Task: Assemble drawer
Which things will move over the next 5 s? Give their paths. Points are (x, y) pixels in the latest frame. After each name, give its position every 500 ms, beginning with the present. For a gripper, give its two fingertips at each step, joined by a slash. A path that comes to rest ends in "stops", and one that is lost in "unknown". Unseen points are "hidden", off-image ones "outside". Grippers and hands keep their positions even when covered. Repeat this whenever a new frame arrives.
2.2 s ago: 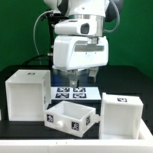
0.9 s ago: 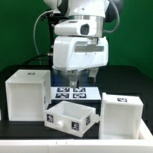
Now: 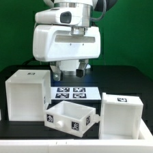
white drawer with knob: (70, 118) (70, 118) (70, 118) (73, 112) (78, 99) (81, 94) (89, 94) (89, 95) (88, 96) stops
gripper: (60, 79)/(78, 76) (69, 97)/(84, 93) (74, 115)/(89, 110) (79, 113)/(84, 111) (90, 98)/(91, 98) (91, 91)/(92, 90) (100, 91)/(101, 90) (100, 92)/(101, 92) (97, 94)/(101, 93) (90, 83)/(105, 78) (93, 82)/(108, 78)

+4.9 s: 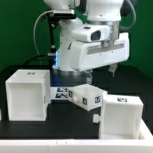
white drawer with knob: (120, 117) (120, 117) (120, 117) (120, 117) (120, 117) (120, 117) (120, 117) (120, 117) (120, 117) (119, 117) (113, 117)
gripper: (93, 82)/(108, 78) (94, 76)/(112, 70) (97, 77)/(116, 71) (89, 72)/(116, 68) (89, 72)/(117, 68) (86, 76)/(118, 72) (83, 88)/(115, 85) (81, 112)/(114, 108) (79, 119)/(109, 117) (75, 122)/(105, 120) (85, 122)/(97, 121)

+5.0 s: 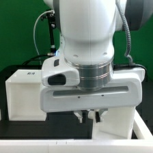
white drawer with knob: (113, 117) (112, 117) (112, 117) (112, 117) (112, 117) (112, 117) (111, 116) (107, 115) stops
gripper: (85, 122)/(97, 121) (91, 121)/(91, 121) (90, 121)/(91, 121) (77, 116)/(101, 119) (78, 113)/(103, 121) (75, 110)/(98, 118) (76, 112)/(95, 119) (85, 115)/(87, 116) (88, 114)/(88, 114) (81, 111)/(91, 115) (74, 105)/(92, 115)

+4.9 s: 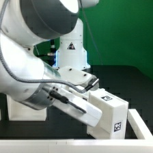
white drawer with knob: (108, 115) (108, 115) (109, 115) (106, 114) (110, 95) (111, 96) (122, 85) (122, 84) (124, 84) (127, 83) (128, 87)
gripper: (72, 107)/(89, 116) (83, 101)/(102, 110) (89, 103)/(99, 108) (93, 105)/(94, 105) (97, 88)/(98, 88) (98, 89)/(99, 89) (108, 79)/(110, 79) (110, 78)/(112, 78) (108, 80)/(109, 80) (113, 79)/(114, 79) (114, 83)/(115, 83)

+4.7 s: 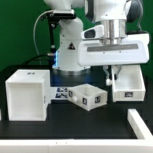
white drawer with knob: (127, 83) (129, 90) (130, 97) (130, 101) stops
gripper: (113, 80)/(114, 79) (116, 86)/(117, 86) (116, 93)/(117, 93) (114, 95)/(120, 95) (107, 92)/(127, 91) (97, 78)/(119, 77) (86, 76)/(108, 75) (81, 69)/(104, 68) (65, 74)/(91, 73) (63, 77)/(89, 76) (42, 87)/(69, 85)

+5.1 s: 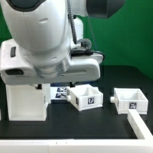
large white drawer housing: (28, 95) (28, 95) (28, 95) (28, 95) (29, 94) (29, 94) (29, 94) (27, 83) (24, 80) (24, 85) (32, 90)
gripper: (42, 87)/(69, 85) (31, 93)/(57, 92) (26, 95)/(52, 95) (31, 95)/(55, 96) (32, 96)/(56, 97) (38, 97)/(51, 97) (44, 97)/(45, 97) (41, 84)/(43, 84) (40, 80)/(41, 80) (43, 66)/(44, 66) (52, 72)/(54, 72)

